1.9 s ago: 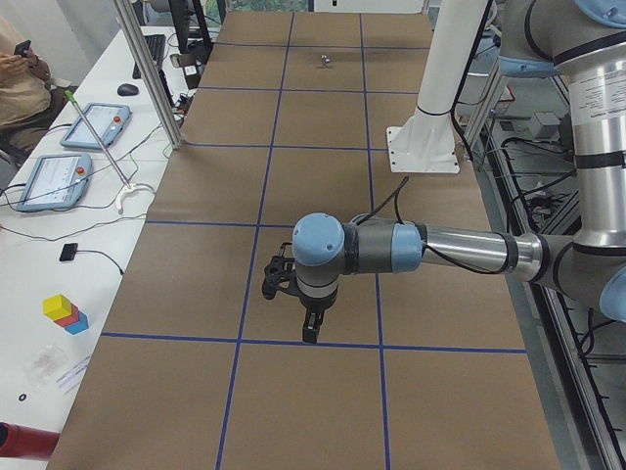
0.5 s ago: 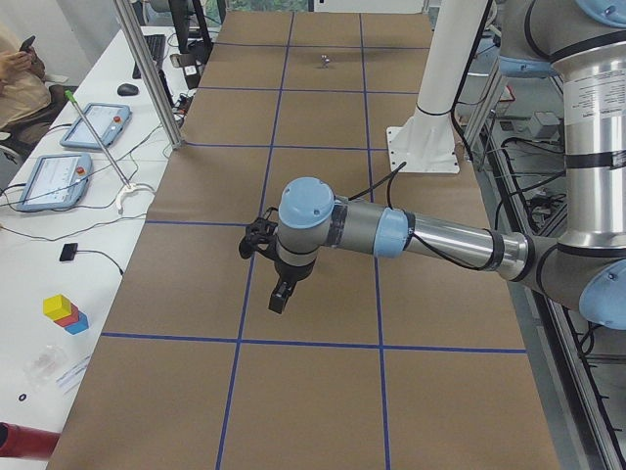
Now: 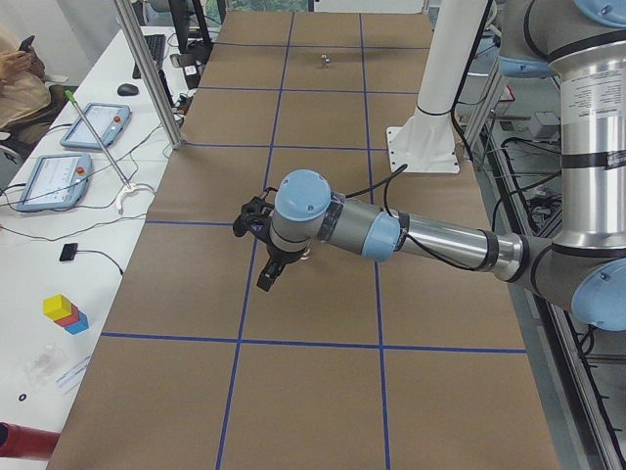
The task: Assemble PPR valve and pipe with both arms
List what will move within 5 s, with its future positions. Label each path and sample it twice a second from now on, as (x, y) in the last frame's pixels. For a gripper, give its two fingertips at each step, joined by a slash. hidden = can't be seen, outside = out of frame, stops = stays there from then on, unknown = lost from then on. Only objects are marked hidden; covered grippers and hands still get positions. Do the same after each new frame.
white PPR valve: (303, 248) (303, 248) (303, 248) (303, 248) (303, 249) (302, 251) (304, 249) (305, 232) (301, 198) (303, 163) (306, 136)
robot's left gripper: (268, 282)/(288, 253) (282, 256)/(297, 229) (290, 244)/(304, 221) (286, 252)/(300, 231) (289, 254)/(301, 233) (292, 258)/(302, 240) (300, 255)/(306, 244) (303, 237)/(309, 227) (295, 204)/(297, 192) (303, 165)/(300, 156) (305, 139)/(301, 132)

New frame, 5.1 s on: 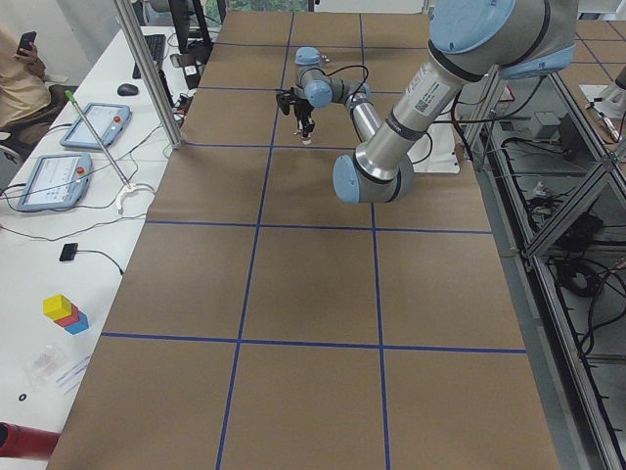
robot's left gripper: (305, 138)/(301, 130) (307, 137)/(303, 130) (307, 140)/(303, 132) (307, 141)/(303, 133) (307, 142)/(303, 133) (308, 140)/(303, 128) (312, 127)/(307, 111) (315, 142)/(316, 125) (292, 188)/(304, 171) (277, 243)/(296, 221) (280, 262)/(298, 238)
robot's right gripper: (319, 6)/outside (319, 7)/outside (319, 7)/outside (319, 7)/outside (319, 7)/outside (319, 7)/outside (319, 7)/outside (319, 7)/outside (318, 12)/(316, 6) (319, 33)/(316, 26) (325, 52)/(319, 44)

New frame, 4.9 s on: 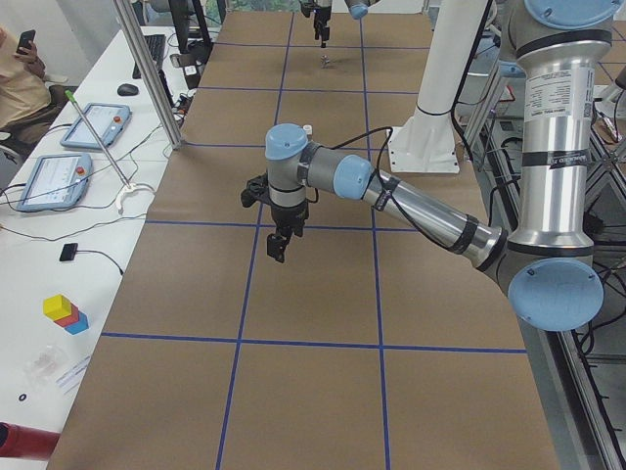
small metal pipe fitting: (326, 61) (326, 61) (326, 61) (326, 61) (325, 61) (317, 64) (303, 73) (304, 86) (306, 99) (306, 108) (306, 117)
robot's left gripper: (280, 261)/(298, 238) (280, 262)/(298, 238) (280, 262)/(298, 238) (280, 262)/(298, 238) (280, 262)/(298, 239) (281, 265)/(298, 241) (286, 279)/(302, 253) (291, 303)/(307, 273) (293, 307)/(308, 277) stops
robot's right gripper: (325, 50)/(319, 42) (328, 59)/(322, 52) (328, 64)/(322, 56) (328, 67)/(324, 62) (327, 66)/(325, 63) (318, 69)/(316, 67) (301, 74)/(300, 71) (301, 84)/(302, 81) (307, 103)/(308, 100) (304, 119)/(306, 115) (305, 123)/(307, 119)

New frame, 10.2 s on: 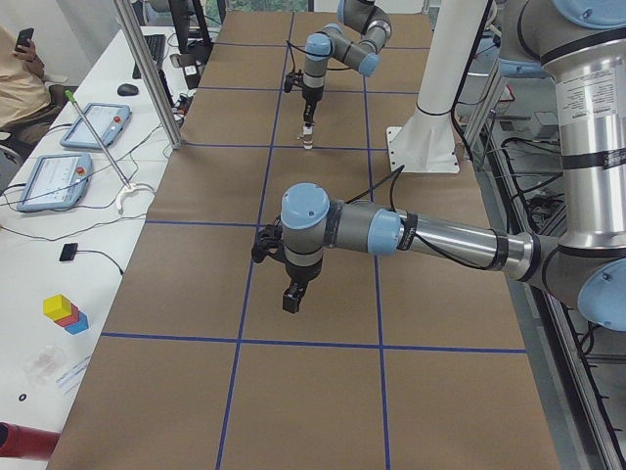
robot's left gripper: (295, 309)/(310, 279) (295, 309)/(310, 279) (295, 309)/(310, 279) (295, 309)/(310, 278) (295, 309)/(310, 279) (295, 309)/(310, 279) (295, 310)/(310, 280) (297, 317)/(311, 286) (303, 331)/(312, 297) stops
robot's right gripper: (309, 127)/(310, 123) (309, 128)/(310, 124) (307, 132)/(309, 127) (307, 132)/(308, 127) (306, 132)/(308, 125) (304, 132)/(309, 119) (295, 115)/(299, 102) (284, 75)/(286, 63) (282, 41)/(280, 30) (292, 19)/(288, 8) (312, 8)/outside

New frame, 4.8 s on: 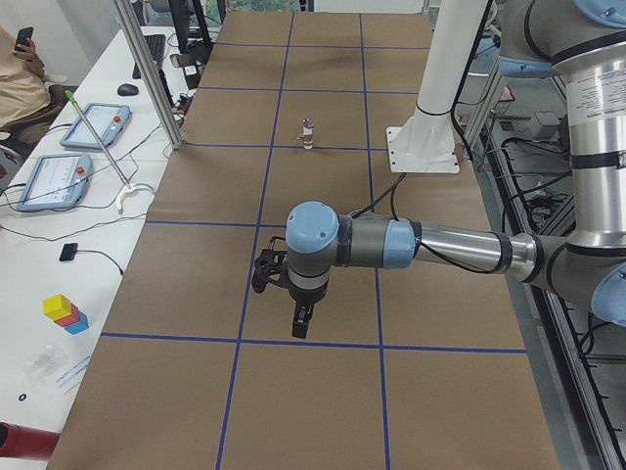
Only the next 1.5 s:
robot's left gripper: (301, 333)/(310, 297) (304, 338)/(312, 303) (311, 342)/(318, 306) (311, 341)/(318, 305)
robot's right gripper: (305, 13)/(302, 2) (316, 4)/outside stops

